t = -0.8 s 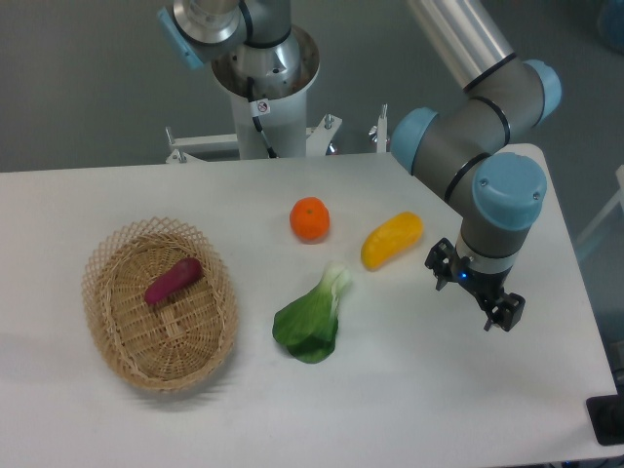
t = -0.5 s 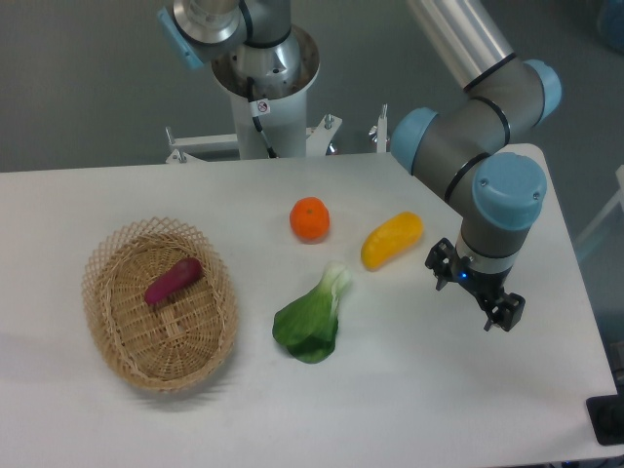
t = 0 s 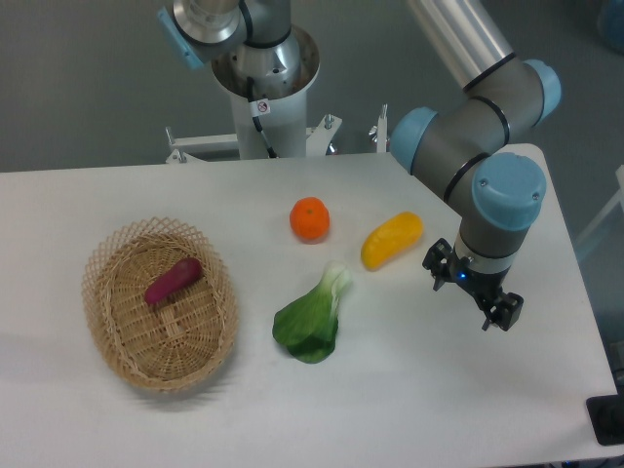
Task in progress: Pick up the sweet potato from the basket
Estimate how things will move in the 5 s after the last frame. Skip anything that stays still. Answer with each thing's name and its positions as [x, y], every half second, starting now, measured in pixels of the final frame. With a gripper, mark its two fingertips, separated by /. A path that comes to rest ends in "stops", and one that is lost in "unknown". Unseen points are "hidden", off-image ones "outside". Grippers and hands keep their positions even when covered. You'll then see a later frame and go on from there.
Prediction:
purple sweet potato: [173, 281] [173, 281] [173, 281] [173, 281] [173, 281] [173, 281] [174, 282] [183, 284] [216, 294] [293, 294] [386, 271]
gripper: [487, 326]/[441, 289] [451, 327]/[407, 290] [355, 313]/[316, 274] [240, 312]/[204, 273] [199, 312]/[160, 279] [188, 304]/[150, 273] [181, 306]/[149, 283] [165, 297]/[165, 297] [206, 308]/[206, 308] [297, 312]/[297, 312] [383, 282]/[383, 282]

